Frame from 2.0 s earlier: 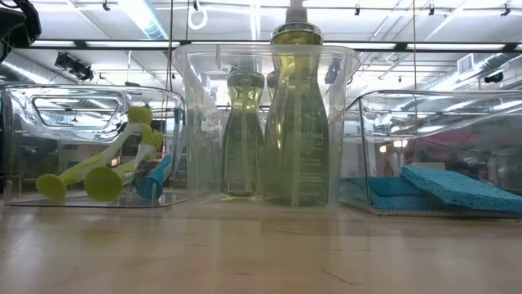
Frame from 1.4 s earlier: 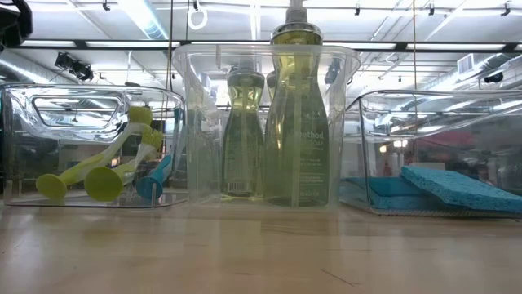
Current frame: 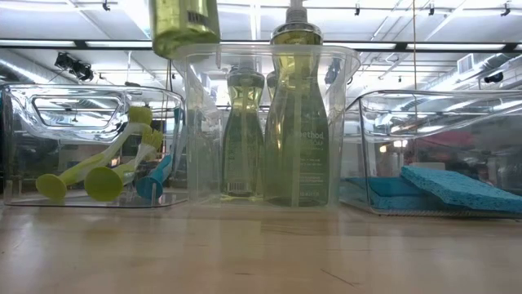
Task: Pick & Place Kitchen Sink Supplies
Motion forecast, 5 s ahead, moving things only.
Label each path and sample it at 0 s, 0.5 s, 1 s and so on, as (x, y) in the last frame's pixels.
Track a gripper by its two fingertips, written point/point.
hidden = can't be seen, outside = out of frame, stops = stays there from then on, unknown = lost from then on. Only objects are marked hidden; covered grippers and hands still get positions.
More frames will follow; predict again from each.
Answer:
green dish soap bottle: (184, 12) (209, 18) (227, 23) (236, 36) (242, 60) (242, 71) (243, 87) (245, 105) (246, 123) stops
robot's left gripper: outside outside outside outside outside (264, 0)/outside (268, 9)/outside (269, 27)/(268, 16) (258, 32)/(256, 20) (216, 11)/outside outside

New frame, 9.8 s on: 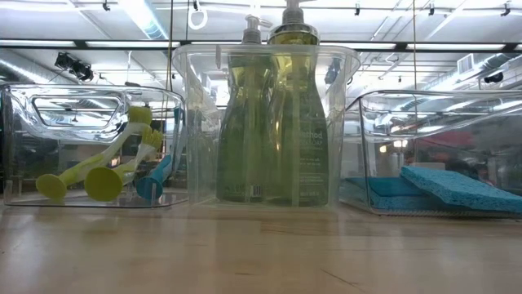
blue sponge: hidden hidden hidden hidden hidden hidden hidden hidden hidden (329, 5) (356, 11)
robot's right gripper: outside outside outside outside outside outside outside outside outside outside (380, 24)/(380, 24)

